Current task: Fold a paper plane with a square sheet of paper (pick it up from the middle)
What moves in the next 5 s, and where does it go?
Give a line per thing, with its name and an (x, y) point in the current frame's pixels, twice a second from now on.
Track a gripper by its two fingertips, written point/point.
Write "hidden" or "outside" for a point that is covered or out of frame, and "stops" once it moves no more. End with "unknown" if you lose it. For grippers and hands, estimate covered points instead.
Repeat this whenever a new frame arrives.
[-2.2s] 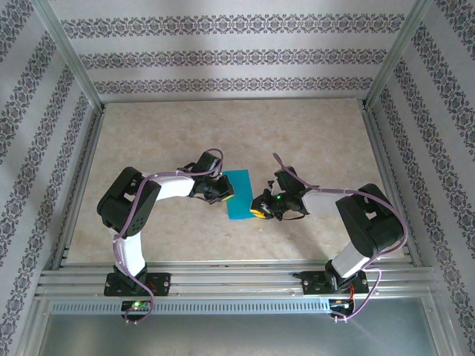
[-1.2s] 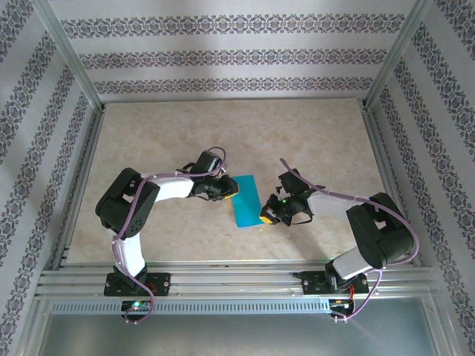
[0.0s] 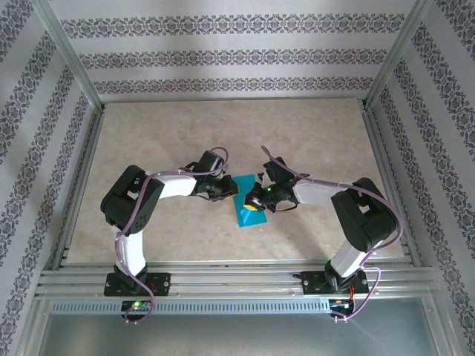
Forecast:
robot's left gripper: (235, 194)/(237, 193) (235, 194)/(237, 193) (235, 194)/(237, 193) (235, 194)/(237, 193) (235, 194)/(236, 193) (235, 194)/(236, 193) (235, 194)/(236, 193) (221, 185)/(223, 183) (218, 185)/(221, 183) (224, 191)/(227, 189) (237, 200)/(238, 199)

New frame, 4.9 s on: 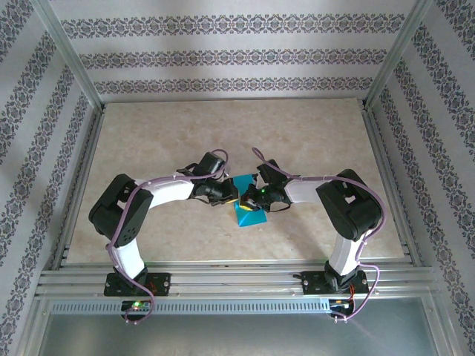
robot's right gripper: (241, 206)/(241, 206) (241, 206)/(241, 206) (240, 206)/(240, 206) (248, 189)/(248, 189) (247, 206)/(247, 206) (249, 207)/(249, 207) (250, 204)/(250, 204) (246, 197)/(246, 198) (256, 202)/(257, 202) stops

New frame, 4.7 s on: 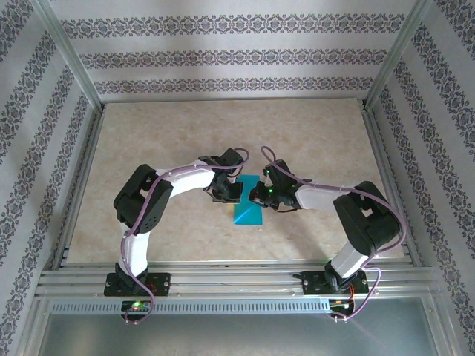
robot's left gripper: (235, 202)/(236, 202) (235, 202)/(236, 202) (235, 202)/(236, 202) (234, 200)/(235, 200) (245, 204)/(245, 204) (244, 213)/(245, 213) (241, 215)/(241, 215) (227, 226)/(227, 226) (239, 209)/(239, 209) (236, 217)/(236, 217) (236, 217)/(236, 217)
robot's right gripper: (251, 199)/(251, 199) (265, 198)/(265, 199) (251, 202)/(251, 202) (250, 204)/(250, 204) (250, 204)/(250, 204) (249, 204)/(249, 204) (249, 203)/(249, 204) (249, 203)/(249, 203) (249, 203)/(249, 203) (248, 202)/(249, 202) (245, 208)/(245, 208)

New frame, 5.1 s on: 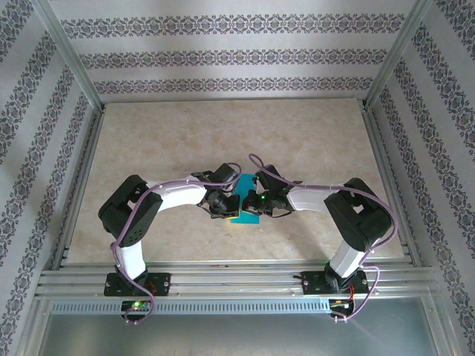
blue folded paper: (245, 199) (245, 198) (245, 198) (244, 197) (244, 197) (242, 196) (243, 193) (232, 161) (225, 154) (226, 154) (216, 160)
robot's left gripper: (236, 217)/(236, 217) (235, 217)/(235, 217) (235, 216)/(237, 216) (235, 191)/(243, 189) (225, 196)/(233, 193) (210, 193)/(219, 189) (197, 189)/(209, 178) (207, 178)/(216, 164) (218, 166)/(220, 156) (219, 163)/(220, 159) (219, 164)/(219, 163)
robot's right gripper: (243, 209)/(243, 209) (249, 204)/(249, 204) (278, 177)/(278, 178) (263, 192)/(270, 197) (247, 197)/(254, 203) (241, 200)/(245, 203) (241, 196)/(241, 196) (235, 156)/(235, 156) (229, 154)/(229, 155) (230, 155)/(230, 156) (235, 156)/(236, 160)

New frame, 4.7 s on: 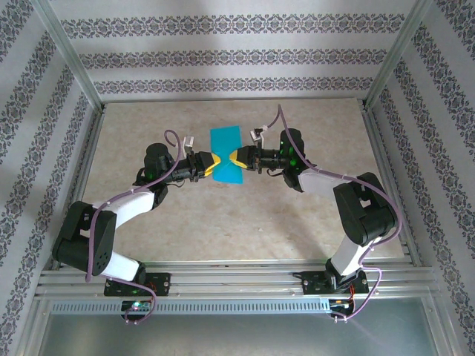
blue folded paper: (226, 154) (209, 163) (192, 172) (208, 187) (221, 191) (226, 188) stops
robot's left gripper: (219, 162)/(220, 160) (215, 163)/(215, 162) (192, 170)/(194, 170) (208, 185)/(210, 186) (229, 196)/(240, 197) (196, 184)/(215, 175) (188, 192)/(205, 179) (198, 198)/(211, 186) (211, 195)/(219, 188) (218, 191)/(219, 190) (223, 192)/(224, 192)
robot's right gripper: (230, 157)/(230, 158) (254, 151)/(258, 158) (278, 158)/(295, 168) (291, 170)/(311, 181) (294, 177)/(313, 189) (248, 185)/(262, 190) (225, 196)/(232, 198) (226, 195)/(234, 197) (230, 194)/(237, 197) (235, 189)/(245, 191) (233, 195)/(246, 187)

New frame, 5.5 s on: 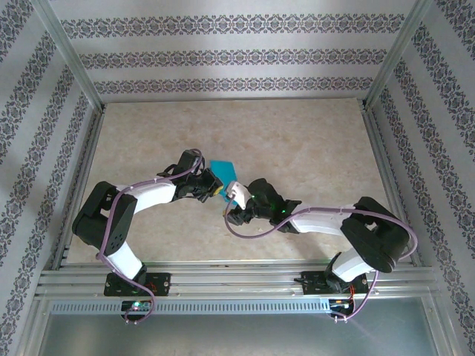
blue folded paper: (227, 184) (227, 182) (227, 182) (222, 187) (219, 198) (219, 203) (220, 207) stops
robot's left gripper: (221, 188)/(222, 187) (222, 187)/(223, 186) (222, 188)/(223, 186) (198, 184)/(206, 176) (211, 184)/(216, 180) (213, 193)/(217, 192) stops
robot's right gripper: (225, 211)/(234, 196) (228, 200)/(232, 192) (228, 198)/(230, 194) (225, 207)/(226, 205) (220, 218)/(221, 217) (217, 220)/(218, 219) (221, 215)/(222, 214) (221, 214)/(222, 213) (223, 213)/(225, 213) stops

